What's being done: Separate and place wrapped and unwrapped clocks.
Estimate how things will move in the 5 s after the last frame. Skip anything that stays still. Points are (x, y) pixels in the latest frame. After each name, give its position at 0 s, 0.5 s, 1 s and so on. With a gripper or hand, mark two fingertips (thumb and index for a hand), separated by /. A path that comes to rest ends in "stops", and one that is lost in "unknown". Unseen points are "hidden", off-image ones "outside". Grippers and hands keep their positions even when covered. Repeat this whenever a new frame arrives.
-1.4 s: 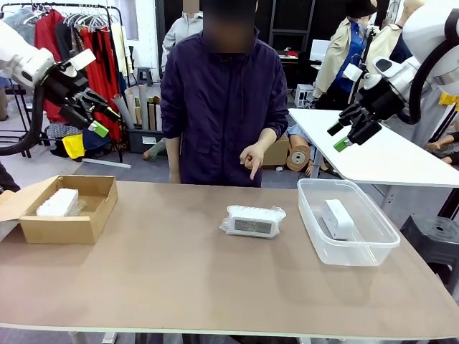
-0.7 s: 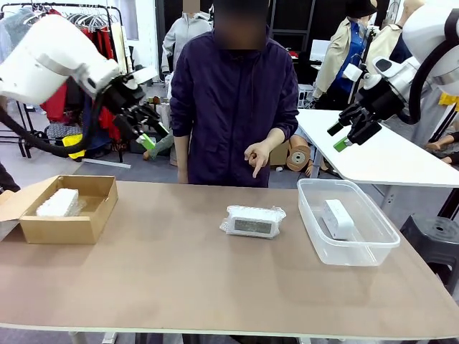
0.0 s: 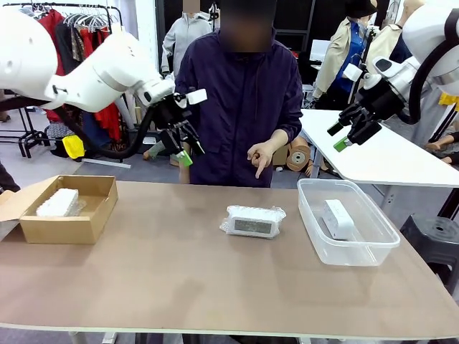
hand on the right: (249, 158)/(257, 178) (250, 158)/(258, 177) (252, 157)/(260, 176) (253, 157)/(261, 176) (256, 157)/(263, 176) (257, 158)/(264, 176) (257, 158)/(264, 176) (257, 158)/(264, 176) (257, 158)/(264, 177) (260, 162)/(267, 179) (273, 177)/(276, 188)
robot's left gripper: (190, 164)/(202, 154) (207, 182)/(217, 170) (210, 188)/(220, 176) (212, 190)/(223, 178) (228, 197)/(236, 184) (242, 205)/(249, 190) (251, 211)/(256, 196) (254, 218)/(260, 203) (256, 224)/(259, 209) (254, 226)/(257, 212) (254, 220)/(256, 212)

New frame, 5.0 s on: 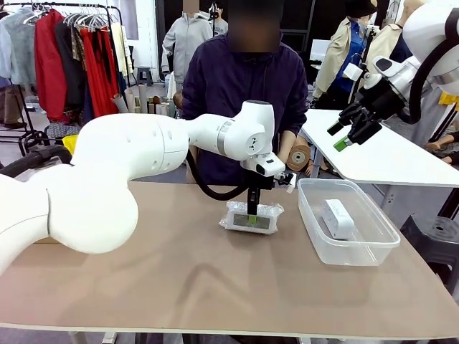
bubble-wrapped white digital clock: (251, 218) (246, 190) (242, 162) (236, 139) (231, 125) (226, 114) (226, 114) (225, 115) (223, 116) (201, 112) (139, 107)
robot's left gripper: (254, 220)/(256, 212) (255, 201)/(257, 193) (252, 165)/(254, 157) (236, 140)/(238, 132) (228, 116)/(229, 107) (229, 118)/(230, 109) (229, 118)/(230, 109) (229, 118)/(230, 109) (229, 119)/(230, 110) (211, 115)/(209, 107) (149, 111)/(143, 104)

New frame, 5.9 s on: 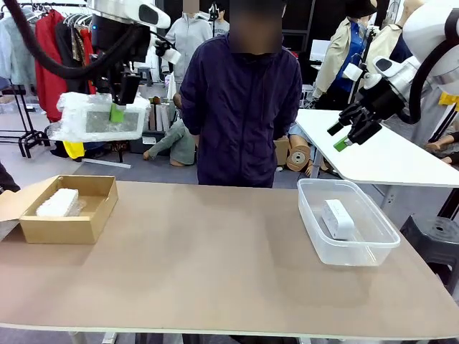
bubble-wrapped white digital clock: (100, 118) (89, 122) (90, 125) (90, 126) (76, 145) (75, 165) (76, 169) (77, 173) (79, 183) (81, 193) (86, 200)
robot's left gripper: (116, 120)/(106, 112) (103, 120)/(89, 110) (105, 122)/(90, 112) (105, 123)/(90, 113) (92, 140)/(74, 133) (89, 163)/(72, 158) (88, 164)/(70, 161) (89, 165)/(71, 162) (88, 174)/(71, 172) (92, 186)/(76, 184) (97, 197)/(81, 195)

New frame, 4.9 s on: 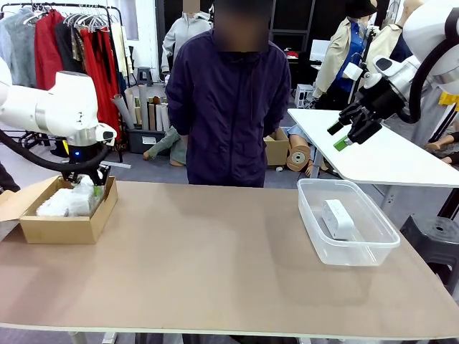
robot's left gripper: (96, 195)/(80, 193) (99, 206)/(83, 204) (100, 207)/(82, 204) (105, 197)/(77, 193) (105, 186)/(76, 182) (106, 185)/(77, 182) (106, 185)/(77, 182) (109, 186)/(82, 184) (104, 169)/(90, 168) (120, 137)/(119, 130) (101, 138)/(112, 130)

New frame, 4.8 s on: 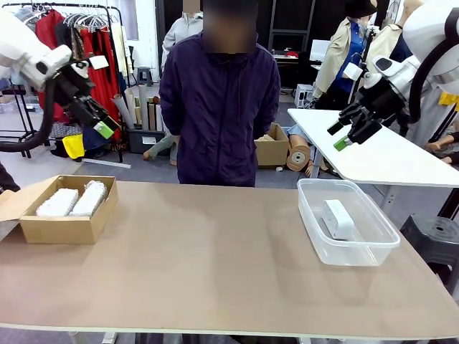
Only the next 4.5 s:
robot's left gripper: (111, 136)/(118, 128) (99, 136)/(112, 126) (98, 139)/(110, 128) (101, 140)/(109, 126) (106, 144)/(116, 130) stops

